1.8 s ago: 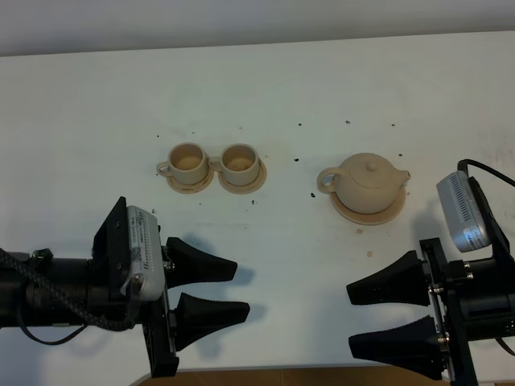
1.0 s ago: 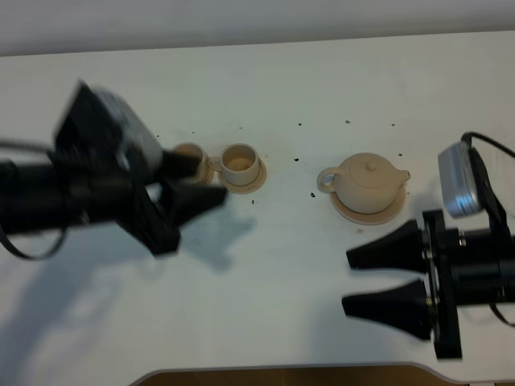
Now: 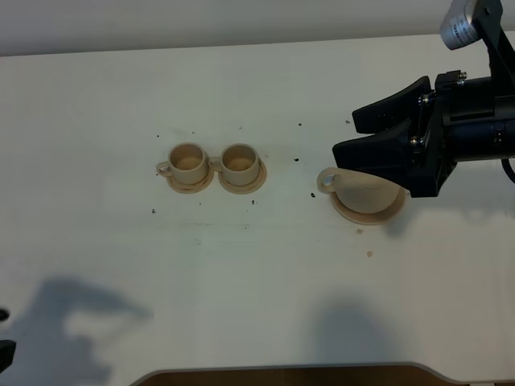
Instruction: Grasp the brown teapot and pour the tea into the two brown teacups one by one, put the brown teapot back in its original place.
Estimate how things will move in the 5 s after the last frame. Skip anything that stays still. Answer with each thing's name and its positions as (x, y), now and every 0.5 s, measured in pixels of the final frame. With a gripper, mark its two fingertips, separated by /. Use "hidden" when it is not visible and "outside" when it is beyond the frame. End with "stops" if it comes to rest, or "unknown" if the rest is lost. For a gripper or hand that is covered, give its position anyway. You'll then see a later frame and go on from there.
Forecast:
brown teapot: (367, 183) (367, 183) (367, 183) (367, 183) (367, 183) (367, 183) (367, 183) (364, 185) (360, 188) (358, 195) (358, 199)
large round brown coaster: (368, 193) (368, 193) (368, 193) (368, 193) (368, 193) (368, 193) (368, 193) (364, 195) (360, 196) (356, 202) (355, 207)
right gripper: (354, 122)/(335, 156) (353, 125)/(334, 158) (351, 121)/(332, 154) (349, 112)/(324, 141) (279, 142)/(265, 155) (292, 149)/(279, 156) (319, 182)/(309, 190) (327, 199)/(318, 206) (335, 216)/(327, 223) (350, 232)/(342, 240) (364, 239)/(355, 247)

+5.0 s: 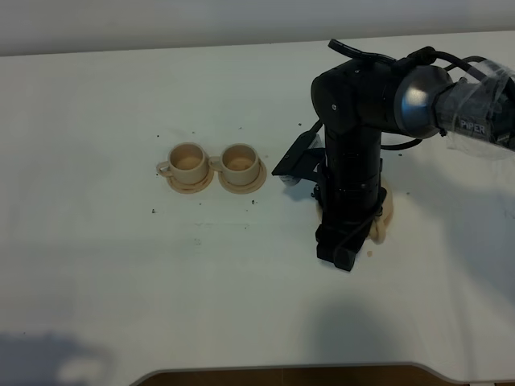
brown teapot: (358, 199) (359, 199) (359, 199) (359, 199) (359, 199) (359, 199) (361, 199) (362, 199) (360, 191) (357, 181) (340, 163)
right gripper: (364, 239)/(355, 247) (363, 223)/(338, 244) (369, 213)/(335, 241) (383, 211)/(351, 238) (397, 209)/(366, 234) (406, 209)/(379, 231) (403, 214)/(386, 228) (401, 219)/(392, 226) (399, 209)/(390, 216) (395, 198)/(385, 205) (377, 176)/(368, 183)

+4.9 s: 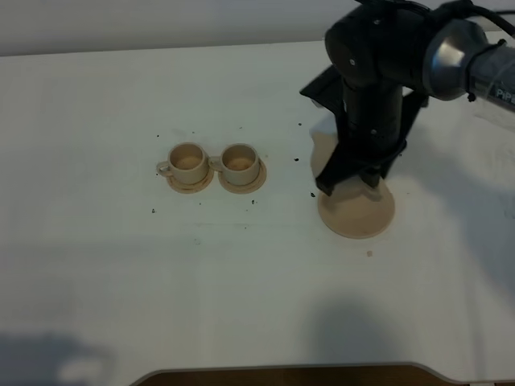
brown teapot: (345, 166) (312, 152) (278, 138) (284, 141) (283, 145) (286, 147) (283, 141) (282, 136) (277, 132) (277, 130) (275, 127)
right gripper: (382, 179)/(373, 187) (352, 158)/(345, 165) (322, 137)/(317, 144) (327, 135)/(323, 143) (326, 137)/(322, 145) (325, 133)/(323, 141) (323, 124)/(321, 132) (321, 116)/(320, 124) (316, 108)/(318, 116) (315, 105)/(317, 113) (313, 99)/(316, 106)

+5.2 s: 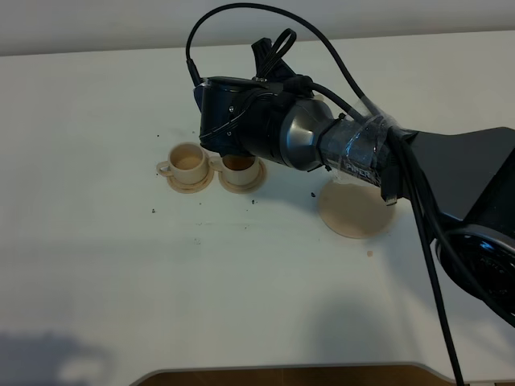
brown teapot: (274, 125) (274, 123) (272, 119) (271, 117) (270, 116) (269, 114) (267, 112) (268, 115) (272, 126) (276, 136) (282, 158)
right gripper: (311, 96)/(315, 103) (310, 91)/(315, 98) (306, 82)/(311, 88) (304, 79)/(310, 85) (302, 76)/(309, 82) (299, 73)/(306, 79) (296, 71)/(304, 76) (299, 76)/(305, 82) (308, 95)/(311, 102) (317, 114)/(318, 122) (325, 155)/(321, 162)

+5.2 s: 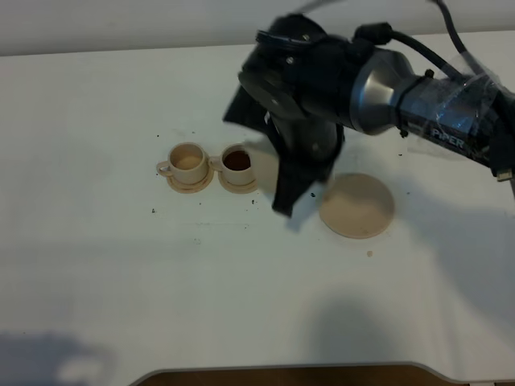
brown teapot: (285, 169) (264, 173) (240, 135) (228, 115) (221, 112) (216, 110) (213, 107) (211, 104) (208, 101) (204, 99) (203, 97)
right gripper: (328, 175)/(322, 182) (310, 177)/(303, 185) (286, 129)/(282, 137) (265, 96)/(266, 103) (249, 82)/(255, 88) (238, 75)/(245, 80) (230, 68)/(238, 72) (225, 64)/(233, 68) (220, 60)/(228, 63) (214, 57)/(223, 59) (212, 54)/(220, 56)

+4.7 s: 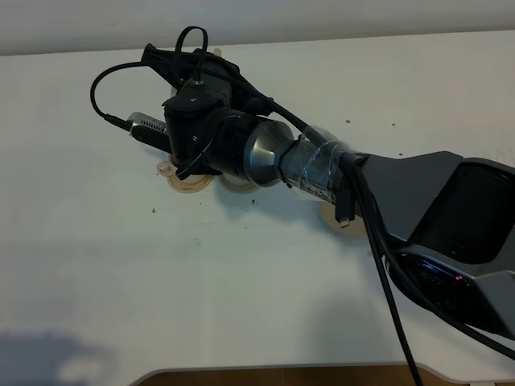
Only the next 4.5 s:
brown teapot: (203, 98) (203, 96) (199, 94) (196, 92) (194, 90) (193, 87) (195, 90) (205, 113) (189, 128) (179, 181)
right gripper: (212, 55)/(220, 58) (211, 53)/(220, 55) (206, 49)/(215, 52) (202, 46)/(211, 49) (199, 44)/(208, 46) (198, 41)/(207, 43) (201, 46)/(210, 48) (232, 75)/(239, 80) (230, 113)/(229, 121) (225, 185)/(219, 192)

